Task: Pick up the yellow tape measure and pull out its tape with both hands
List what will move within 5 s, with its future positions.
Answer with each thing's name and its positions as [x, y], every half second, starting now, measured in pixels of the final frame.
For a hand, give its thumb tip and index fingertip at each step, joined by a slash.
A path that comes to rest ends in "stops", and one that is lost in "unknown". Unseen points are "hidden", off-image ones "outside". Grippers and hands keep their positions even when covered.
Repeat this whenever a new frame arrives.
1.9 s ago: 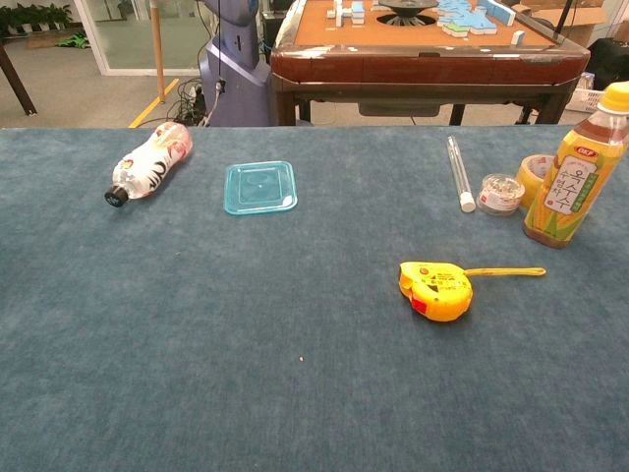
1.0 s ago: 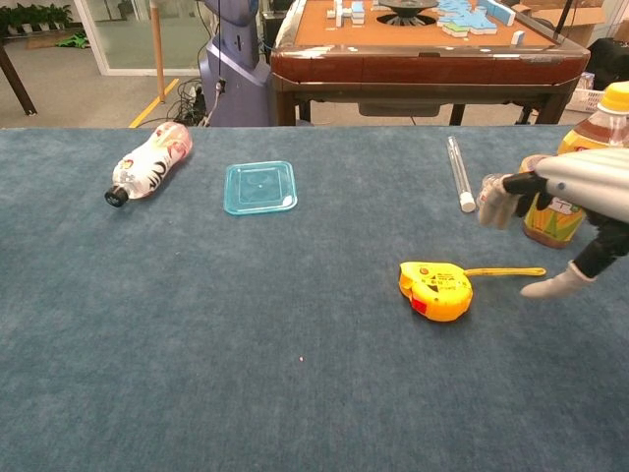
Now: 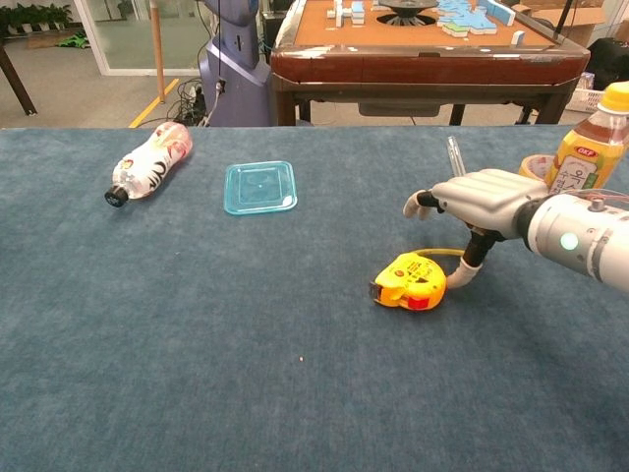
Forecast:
yellow tape measure: [411, 281] [401, 286] [401, 286] [401, 286] [406, 283] [397, 273] [429, 263] [468, 265] [480, 269] [479, 270] [474, 271]
right hand: [445, 283]/[407, 213] [434, 267]/[389, 196] [390, 303]/[343, 243] [383, 309]/[358, 276] [386, 306]/[372, 281] [383, 282]/[371, 257] [438, 261]/[429, 242] [502, 256]/[495, 235] [528, 260]/[467, 189] [523, 251]/[451, 183] [511, 276]/[429, 210]

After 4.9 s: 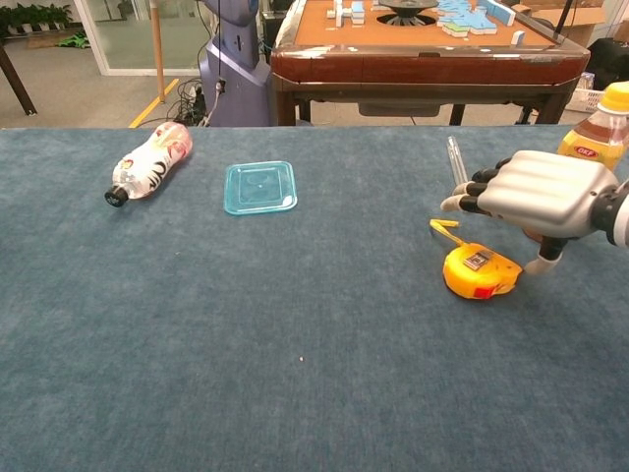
yellow tape measure: [479, 270] [456, 275] [454, 275] [453, 275] [455, 278] [435, 265] [389, 216] [343, 179] [300, 176] [275, 179] [256, 181]
left hand: outside outside outside outside outside outside [0, 199]/[4, 107] [97, 198]/[98, 108] [172, 183]/[158, 104] [196, 179]/[171, 108] [209, 180]/[177, 113]
right hand: [526, 269]/[443, 206] [454, 301]/[374, 226] [468, 303]/[397, 232] [479, 306]/[417, 241] [474, 305]/[428, 253] [448, 288]/[411, 241] [397, 242]/[372, 191] [348, 206]/[334, 149] [303, 204]/[300, 147] [276, 206]/[280, 150] [255, 207]/[265, 152]

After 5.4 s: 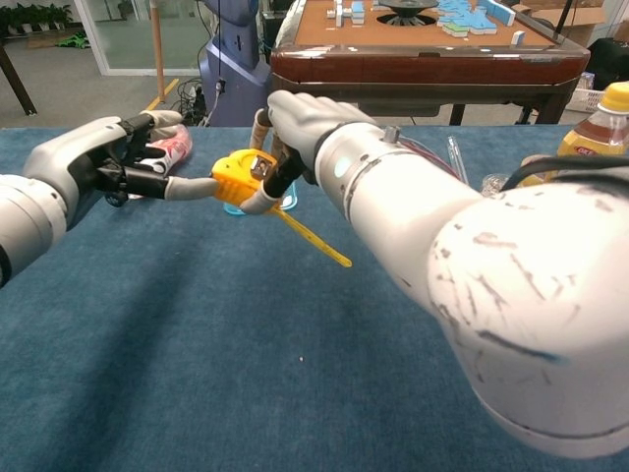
left hand: [215, 186]/[181, 118] [224, 189]/[188, 122] [223, 193]/[185, 127] [216, 192]/[177, 126] [210, 191]/[172, 126] [204, 190]/[165, 125] [191, 186]/[151, 123] [177, 181]/[135, 121] [166, 176]/[143, 144] [160, 173]/[152, 162] [154, 171]/[150, 165]
right hand: [243, 206]/[255, 151] [237, 209]/[249, 154] [235, 212]/[248, 157] [239, 214]/[252, 159] [243, 212]/[255, 160] [247, 214]/[258, 161] [251, 214]/[260, 163] [254, 212]/[263, 161] [256, 208]/[266, 159] stops

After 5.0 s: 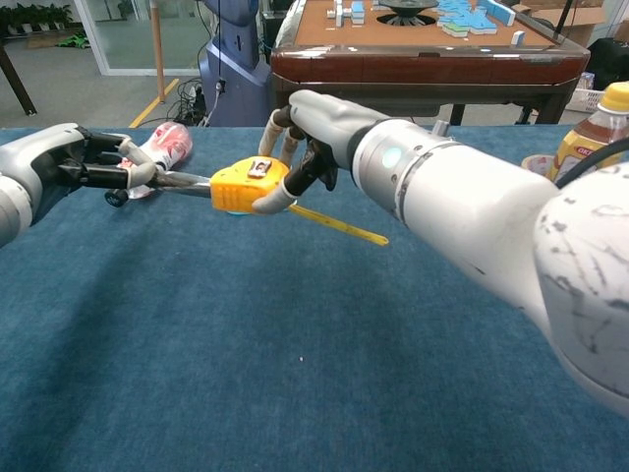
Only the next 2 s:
yellow tape measure: [244, 185] [247, 184] [259, 182] [283, 183] [303, 180]
left hand: [154, 171]/[150, 165] [146, 163]/[143, 159] [118, 155]/[116, 152] [85, 149]/[85, 145] [68, 143]/[70, 139]
right hand: [255, 206]/[263, 156] [259, 206]/[268, 155] [283, 205]/[288, 154] [319, 208]/[318, 157] [352, 205]/[348, 153]

